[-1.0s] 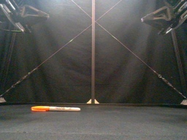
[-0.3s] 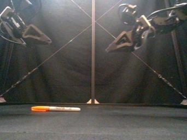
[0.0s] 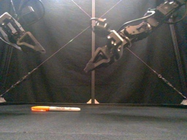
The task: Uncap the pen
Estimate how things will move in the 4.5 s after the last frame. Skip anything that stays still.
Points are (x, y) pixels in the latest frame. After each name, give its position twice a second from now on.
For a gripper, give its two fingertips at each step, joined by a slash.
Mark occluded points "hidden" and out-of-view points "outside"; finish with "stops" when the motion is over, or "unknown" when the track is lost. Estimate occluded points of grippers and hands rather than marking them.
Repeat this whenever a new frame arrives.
white marker pen: (60, 109) (60, 109) (60, 109) (63, 108) (65, 79) (65, 78) (65, 78) (67, 74) (70, 72) (78, 72)
orange pen cap: (40, 109) (40, 109) (40, 109) (45, 108) (48, 78) (48, 77) (48, 76) (49, 74) (46, 72) (38, 73)
robot's left gripper: (39, 49)/(39, 49) (35, 57)/(33, 55) (37, 60)/(30, 53) (40, 59)/(34, 52) (45, 64)/(40, 58) (45, 71)/(40, 66) (45, 73)/(41, 69) (45, 72)/(42, 70) (43, 69)/(41, 66) (34, 70)/(31, 67)
robot's right gripper: (87, 63)/(87, 63) (70, 84)/(73, 87) (71, 97)/(75, 98) (75, 97)/(76, 97) (77, 71)/(78, 73) (77, 71)/(78, 72) (77, 70)/(78, 71) (79, 67)/(80, 68) (85, 66)/(85, 67) (93, 66)/(93, 67)

